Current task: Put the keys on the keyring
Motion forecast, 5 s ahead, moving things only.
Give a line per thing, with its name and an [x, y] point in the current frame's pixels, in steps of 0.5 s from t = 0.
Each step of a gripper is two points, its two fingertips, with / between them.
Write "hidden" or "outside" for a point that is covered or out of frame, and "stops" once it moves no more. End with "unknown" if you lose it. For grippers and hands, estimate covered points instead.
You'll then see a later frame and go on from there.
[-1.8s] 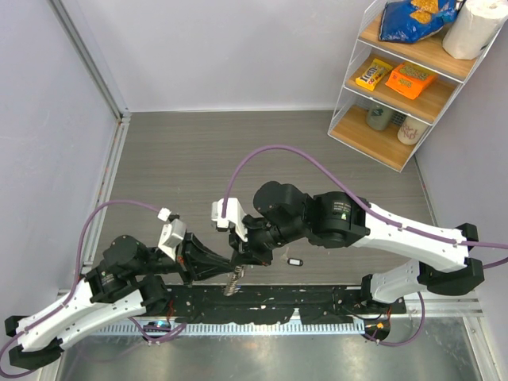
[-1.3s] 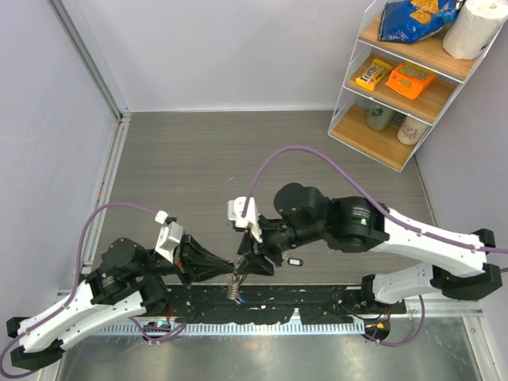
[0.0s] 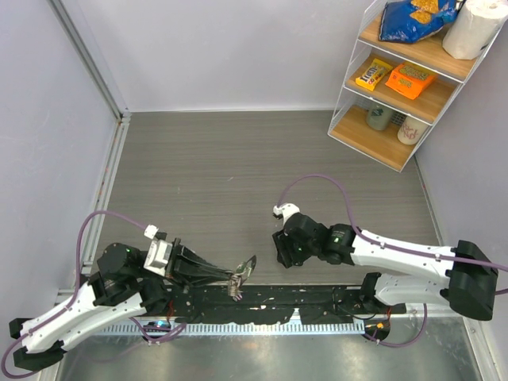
metal keyring holder with rings: [242, 275] [242, 277] [242, 277] [242, 280] [243, 288] [242, 293] [240, 295] [238, 296] [242, 292] stops
key with black tag: hidden hidden [293, 260] [288, 253] [279, 248] [270, 256] hidden hidden [287, 224] [291, 254] [291, 254]
robot's left gripper: [231, 275]/[231, 275] [231, 277]/[231, 277] [231, 277]/[231, 277] [229, 281]/[229, 281] [231, 287]/[231, 287] [226, 291]/[226, 291] [219, 294]/[219, 294] [222, 293]/[222, 293] [229, 289]/[229, 289] stops
robot's right gripper: [279, 260]/[291, 252] [283, 263]/[291, 256] [286, 259]/[287, 259] [281, 246]/[282, 245] [280, 250]/[280, 249] [274, 260]/[274, 259] [287, 206]/[287, 205] [292, 197]/[292, 197] [288, 221]/[288, 220] [284, 246]/[295, 240] [284, 244]/[292, 240]

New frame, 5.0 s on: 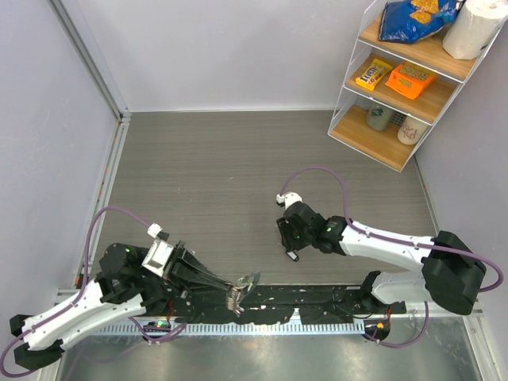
metal keyring holder with rings: [242, 291] [242, 291] [238, 291] [238, 290] [238, 290] [238, 290] [241, 297] [244, 285] [247, 272] [246, 275] [242, 281]
key with black tag: [291, 254] [291, 254] [291, 254] [292, 254] [293, 252] [282, 224] [285, 230] [273, 249] [261, 266] [251, 266] [249, 270]
robot's left gripper: [230, 287]/[230, 287] [230, 287]/[230, 287] [225, 289]/[225, 289] [225, 289]/[225, 289] [226, 289]/[226, 289] [226, 289]/[226, 289] [229, 295]/[229, 295] [232, 289]/[232, 289] [236, 269]/[236, 269] stops
robot's right gripper: [284, 243]/[292, 239] [285, 249]/[293, 246] [286, 249]/[292, 247] [287, 248]/[290, 247] [291, 244]/[292, 244] [285, 218]/[286, 218] [286, 223]/[286, 222] [280, 252]/[280, 251] [265, 265]/[265, 264] [246, 256]/[246, 255] [240, 261]/[239, 260]

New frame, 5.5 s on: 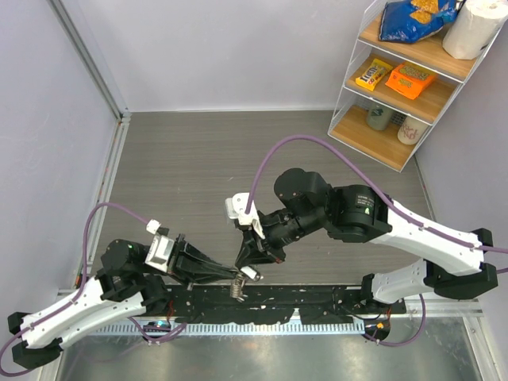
metal keyring holder with rings: [240, 283] [241, 281] [240, 284] [240, 287] [231, 289] [230, 288] [245, 282] [262, 277] [265, 275] [267, 272] [269, 271]
key with black tag: [251, 273] [250, 268] [251, 270] [252, 277] [255, 283] [259, 284] [262, 264] [281, 253] [286, 252] [291, 250] [294, 249]
key with green tag: hidden hidden hidden hidden [252, 294] hidden hidden [266, 258] [267, 255] [268, 253] [269, 251]
robot's left gripper: [235, 274]/[235, 274] [235, 274]/[235, 274] [233, 276]/[233, 276] [236, 276]/[236, 276] [235, 277]/[235, 277] [235, 276]/[235, 276] [235, 275]/[235, 275] [232, 275]/[232, 275] [230, 271]/[230, 271] [237, 258]/[237, 258] [236, 238]/[238, 242]
robot's right gripper: [237, 264]/[237, 263] [238, 259]/[238, 259] [238, 262]/[238, 261] [238, 271]/[238, 270] [245, 276]/[245, 275] [250, 279]/[249, 278] [262, 255]/[262, 255] [279, 240]/[280, 239] [303, 230]/[303, 230] [302, 221]/[313, 219] [281, 233]/[291, 227]

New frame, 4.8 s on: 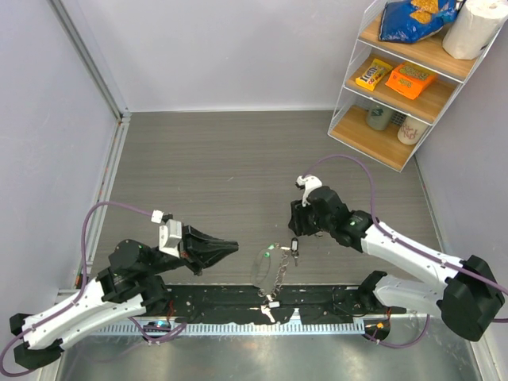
metal keyring holder with rings: [269, 271] [269, 271] [269, 271] [269, 271] [267, 270] [262, 259] [262, 251] stops
second key with black tag: [271, 309] [271, 309] [271, 309] [271, 309] [271, 309] [272, 297] [272, 287] stops
key with green tag: [269, 251] [269, 251] [269, 251] [269, 251] [267, 248] hidden [262, 222] stops
robot's right gripper: [290, 226]/[300, 222] [277, 245]/[286, 237] [274, 248]/[283, 240] [274, 250]/[280, 244] [275, 245]/[276, 244] [268, 230]/[268, 230] [266, 223]/[275, 217] [273, 233]/[284, 225] [274, 264]/[283, 255] [275, 254]/[283, 247] [276, 247]/[282, 242]

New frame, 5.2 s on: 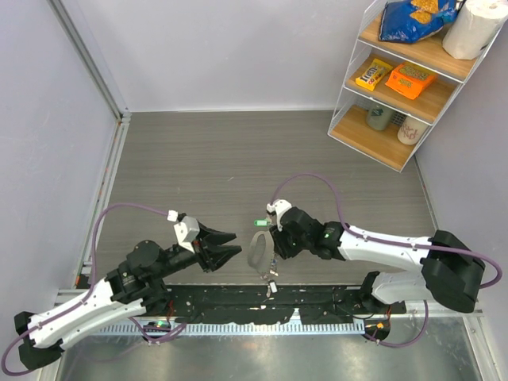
metal keyring holder with rings: [264, 252] [264, 252] [251, 219] [255, 212] stops
second key with black tag: [271, 287] [271, 287] [247, 246] [258, 236] hidden hidden [258, 236] stops
key with green tag: [262, 222] [262, 222] [243, 197] [241, 194] [241, 194] [241, 194] [241, 194] [241, 194] [241, 194] [241, 193] [247, 202]
key with blue tag: [274, 264] hidden [264, 248] [274, 244] stops
robot's right gripper: [276, 251]/[282, 246] [271, 262]/[278, 256] [260, 222]/[267, 220] [255, 219]/[265, 216] [247, 225]/[257, 221] [250, 241]/[258, 237] [268, 227]/[276, 224] [279, 231]/[286, 229] [273, 229]/[279, 226] [271, 227]/[276, 225] [272, 225]/[273, 225]

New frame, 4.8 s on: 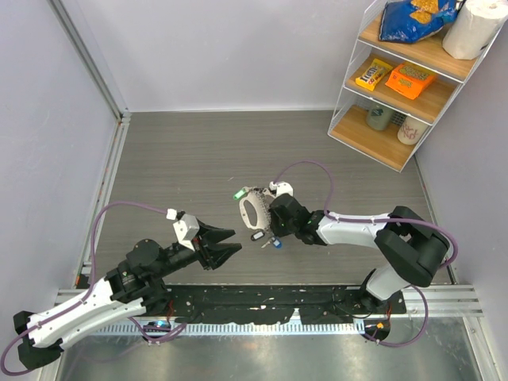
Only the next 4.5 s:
metal keyring holder with rings: [255, 210] [266, 222] [271, 241] [266, 264] [262, 271] [259, 271] [258, 271] [255, 273] [249, 271] [246, 270]
key with black tag: [268, 192] [276, 225] [280, 254] [275, 271] [270, 279] [267, 272] hidden hidden [258, 271] [256, 275]
second key with black tag: [258, 235] [260, 240] [263, 257] [264, 282] [264, 289] [262, 286] [263, 285] [258, 288] [248, 288] [246, 289]
key with green tag: [241, 193] [259, 224] [271, 244] hidden [254, 282] hidden [249, 283] [247, 284] hidden hidden
key with blue tag: [274, 243] [273, 242] [272, 242] hidden hidden hidden hidden hidden hidden [249, 281]
robot's left gripper: [235, 232]/[241, 244] [233, 235]/[238, 247] [233, 243]/[235, 256] [242, 250]/[242, 265] [250, 253]/[248, 270] [253, 254]/[251, 270] [253, 260]/[253, 262] [254, 263]/[254, 263] [245, 261]/[245, 261] [240, 261]/[240, 261]
robot's right gripper: [272, 226]/[274, 226] [269, 215]/[270, 215] [270, 233]/[271, 232] [267, 260]/[267, 259] [264, 262]/[263, 261] [256, 261]/[256, 260] [254, 262]/[254, 261] [256, 265]/[255, 261] [261, 261]/[259, 246] [254, 260]/[253, 247]

